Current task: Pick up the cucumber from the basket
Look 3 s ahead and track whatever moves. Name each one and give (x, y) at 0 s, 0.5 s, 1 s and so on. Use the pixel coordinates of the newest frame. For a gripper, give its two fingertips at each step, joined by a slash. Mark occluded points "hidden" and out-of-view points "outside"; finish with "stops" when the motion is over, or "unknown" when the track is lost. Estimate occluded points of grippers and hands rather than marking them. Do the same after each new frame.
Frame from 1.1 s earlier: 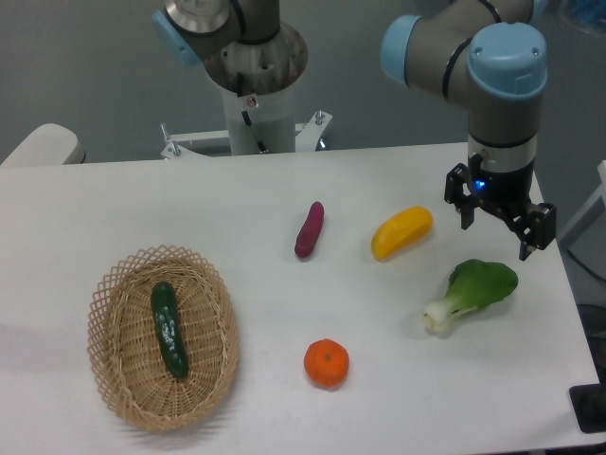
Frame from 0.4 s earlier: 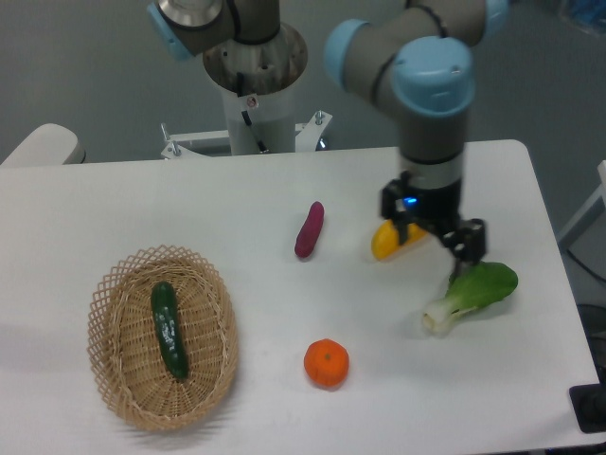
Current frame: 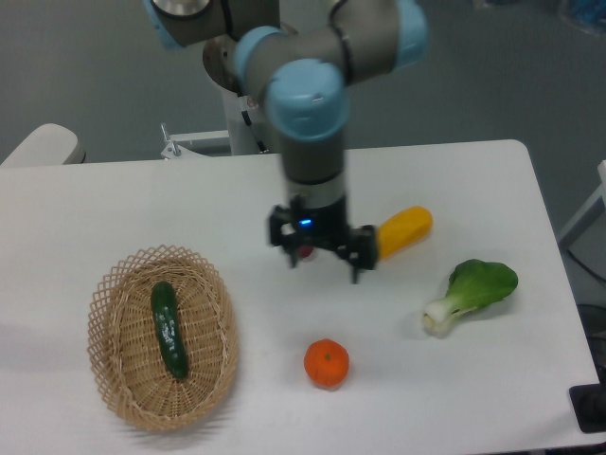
dark green cucumber: (169, 329) (169, 329) (169, 329) (167, 330) (163, 335) (181, 345) (283, 350)
gripper: (356, 277)/(300, 262) (236, 292)/(181, 292) (193, 312)/(141, 310) (185, 320)/(139, 317) (176, 323)/(150, 321) (169, 331)/(154, 330) (276, 332)/(260, 329)

